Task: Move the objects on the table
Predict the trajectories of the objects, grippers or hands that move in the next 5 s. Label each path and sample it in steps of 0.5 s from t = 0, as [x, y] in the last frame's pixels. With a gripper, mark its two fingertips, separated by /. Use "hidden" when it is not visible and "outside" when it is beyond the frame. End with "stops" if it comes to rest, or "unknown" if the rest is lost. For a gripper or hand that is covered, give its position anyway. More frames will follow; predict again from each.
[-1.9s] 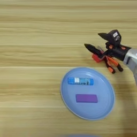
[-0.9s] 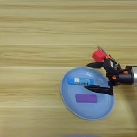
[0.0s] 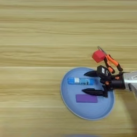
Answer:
blue glue stick: [81, 81] [80, 81] [79, 76] [78, 61] [79, 54] [82, 55] [84, 56] stops
black robot gripper: [82, 90]/[84, 75] [81, 85]/[83, 77] [80, 81]/[82, 74] [78, 66]/[82, 59] [79, 58]/[83, 53] [81, 59]/[86, 55] [82, 60]/[87, 55] [81, 59]/[88, 53] [79, 56]/[87, 47] [77, 52]/[85, 39] [75, 54]/[83, 36]

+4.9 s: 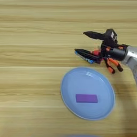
purple rectangular block: [87, 98] [87, 98] [87, 98] [87, 98] [87, 98] [86, 98] [86, 97] [84, 91] [80, 78] [74, 63] [63, 49]
black robot gripper: [74, 49]/[83, 33] [80, 76]/[81, 54] [85, 100]/[82, 76] [88, 108]/[84, 85] [88, 105]/[85, 89] [87, 103]/[86, 93] [87, 102]/[86, 93] [85, 96]/[84, 87] [81, 83]/[81, 75] [73, 67]/[76, 60] [61, 54]/[66, 48]

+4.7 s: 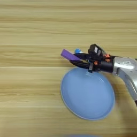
purple rectangular block: [70, 57] [62, 49] [62, 51] [63, 54] [64, 55] stops
round blue plate: [88, 94] [88, 94] [88, 94] [88, 95] [88, 96] stops
black robot gripper: [70, 61]/[73, 54] [61, 53]/[65, 48] [60, 54]/[65, 49] [62, 57]/[66, 53] [61, 57]/[67, 52] [60, 55]/[67, 48] [57, 44]/[68, 35] [54, 34]/[68, 22] [62, 28]/[76, 14] [74, 35]/[85, 17] [84, 56]/[90, 34]

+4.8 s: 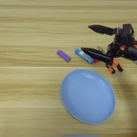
round blue plate: [88, 97] [88, 97] [88, 97] [88, 97] [88, 97] [88, 97] [88, 97] [85, 94] [78, 88] [67, 82] [58, 78]
black robot gripper: [81, 48]/[88, 27] [88, 68]/[92, 46] [90, 85]/[90, 61] [87, 97]/[85, 73] [82, 101]/[81, 78] [78, 103]/[77, 80] [74, 104]/[72, 82] [69, 100]/[68, 78] [61, 94]/[61, 73] [50, 87]/[53, 68] [39, 80]/[46, 64]

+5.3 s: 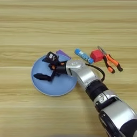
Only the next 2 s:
round blue plate: [54, 75] [50, 74] [45, 74] [44, 74] [44, 74]
black robot gripper: [33, 76]/[42, 61] [27, 74]/[37, 59] [28, 73]/[39, 60] [27, 70]/[38, 56] [22, 61]/[33, 47]

